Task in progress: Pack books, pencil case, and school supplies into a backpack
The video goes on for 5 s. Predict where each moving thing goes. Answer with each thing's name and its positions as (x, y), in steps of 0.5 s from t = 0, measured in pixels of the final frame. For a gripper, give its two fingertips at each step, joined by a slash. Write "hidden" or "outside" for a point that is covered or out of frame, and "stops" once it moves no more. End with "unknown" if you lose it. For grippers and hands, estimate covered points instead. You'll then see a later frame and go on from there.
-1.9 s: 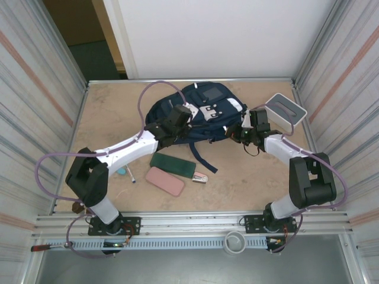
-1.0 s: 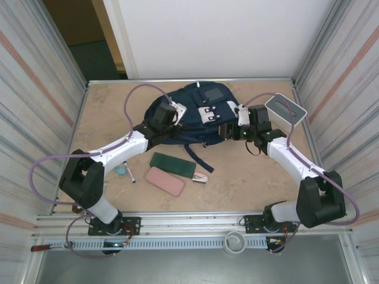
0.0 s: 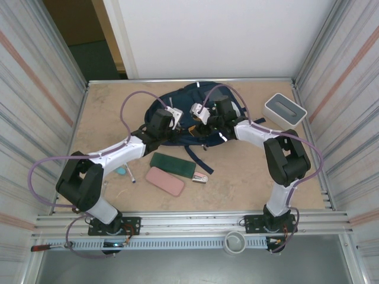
navy backpack: (194, 115) (194, 115) (196, 117) (201, 120) (203, 120) (203, 119) (203, 118) stops
robot's left gripper: (176, 126)/(177, 126) (175, 127)/(175, 127) (170, 119)/(171, 119) (164, 115)/(164, 115) (169, 116)/(170, 116) (180, 121)/(180, 122) (183, 121)/(183, 121) (175, 119)/(175, 119) (173, 118)/(173, 118) (181, 122)/(182, 122) (188, 124)/(189, 125)
robot's right gripper: (206, 126)/(212, 117) (204, 124)/(205, 122) (206, 114)/(206, 114) (206, 114)/(206, 114) (207, 115)/(207, 115) (211, 116)/(211, 116) (213, 115)/(213, 115) stops

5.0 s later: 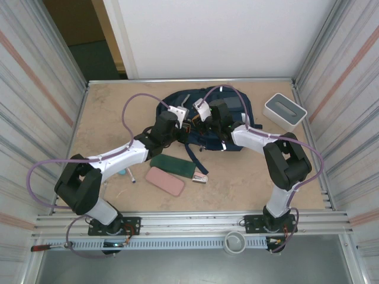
navy backpack: (206, 118) (206, 118) (207, 119) (208, 119) (208, 119) (209, 118) (210, 113) (210, 113) (213, 114) stops
robot's left gripper: (189, 125)/(189, 125) (177, 120)/(177, 121) (165, 116)/(165, 116) (170, 115)/(170, 115) (171, 117)/(171, 117) (171, 121)/(171, 121) (187, 127)/(187, 127) (189, 127)/(189, 127) (186, 126)/(186, 126) (167, 118)/(167, 118) (172, 122)/(177, 124)
robot's right gripper: (214, 117)/(214, 117) (216, 117)/(216, 117) (216, 121)/(216, 121) (223, 125)/(232, 119) (250, 151)/(266, 155) (253, 147)/(261, 150) (262, 126)/(274, 130) (232, 140)/(246, 148) (240, 141)/(240, 141) (249, 143)/(249, 143) (247, 144)/(254, 146)

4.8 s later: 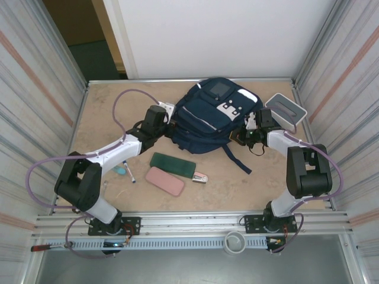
robot's left gripper: (171, 120)/(172, 120) (164, 121)/(173, 122) (161, 125)/(171, 127) (160, 126)/(170, 128) (161, 124)/(172, 125) (173, 119)/(184, 125) (187, 121)/(194, 128) (192, 122)/(197, 127) (195, 125)/(196, 126) (196, 127)/(197, 129) (197, 128)/(199, 130)
robot's right gripper: (247, 142)/(248, 143) (239, 132)/(252, 130) (213, 124)/(222, 116) (213, 124)/(220, 115) (217, 115)/(217, 114) (224, 109)/(225, 109) (224, 111)/(224, 110) (224, 112)/(224, 112) stops

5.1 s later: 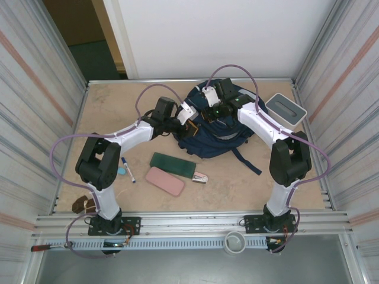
navy backpack: (219, 118) (220, 118) (219, 119) (211, 121) (212, 121) (214, 121) (211, 116) stops
robot's left gripper: (197, 128)/(198, 129) (194, 128)/(195, 129) (181, 123)/(182, 123) (172, 128)/(173, 128) (179, 132)/(179, 132) (183, 133)/(184, 133) (193, 138)/(193, 138) (206, 140)/(206, 140) (206, 140)/(206, 140) (199, 138)/(199, 139) (179, 129)/(179, 129)
robot's right gripper: (226, 113)/(226, 113) (227, 116)/(227, 116) (227, 119)/(228, 118) (212, 118)/(212, 117) (223, 123)/(228, 119) (254, 138)/(268, 141) (244, 114)/(255, 117) (252, 129)/(267, 132) (246, 138)/(257, 142) (254, 141)/(254, 141) (253, 142)/(253, 142)

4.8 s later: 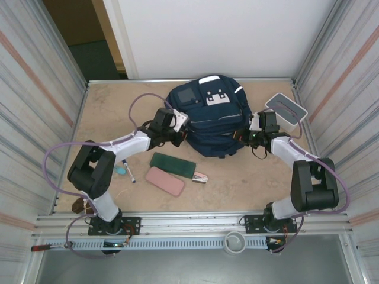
navy backpack: (211, 114) (210, 114) (208, 115) (207, 115) (206, 115) (206, 115) (205, 115) (203, 114) stops
dark green case: (173, 165) (173, 165) (173, 165) (173, 165) (173, 165) (173, 165) (173, 165) (172, 165) (171, 163) (171, 160) (174, 156)
robot's left gripper: (184, 132)/(184, 132) (174, 122)/(175, 122) (160, 121)/(169, 123) (168, 118)/(182, 124) (202, 124)/(211, 138) (207, 128)/(208, 129) (194, 104)/(195, 105) stops
robot's right gripper: (254, 141)/(254, 141) (252, 145)/(252, 145) (246, 145)/(248, 145) (241, 141)/(257, 138) (257, 142)/(274, 142) (253, 143)/(270, 142) (227, 150)/(241, 141) (197, 165)/(205, 150) (195, 159)/(202, 145) (191, 158)/(198, 141) (191, 155)/(197, 144)

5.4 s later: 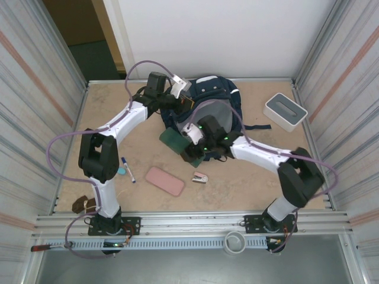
dark green case: (182, 147) (216, 134) (208, 122) (197, 121) (197, 121) (195, 117) (193, 108) stops
pink pencil case: (165, 181) (165, 181) (165, 181) (165, 181) (165, 181) (165, 181) (165, 181) (165, 182) (164, 183) (178, 156) (213, 129)
robot's left gripper: (193, 102)/(194, 102) (194, 95)/(195, 96) (199, 87)/(199, 87) (199, 87)/(200, 87) (199, 89)/(200, 90) (200, 90)/(200, 90) stops
robot's right gripper: (200, 148)/(209, 138) (230, 140)/(243, 136) (222, 126)/(235, 125) (214, 121)/(230, 121) (222, 138)/(230, 137) (218, 129)/(222, 128) (209, 135)/(222, 130) (179, 174)/(189, 156) (181, 175)/(188, 161) (194, 156)/(205, 146) (234, 132)/(249, 129)

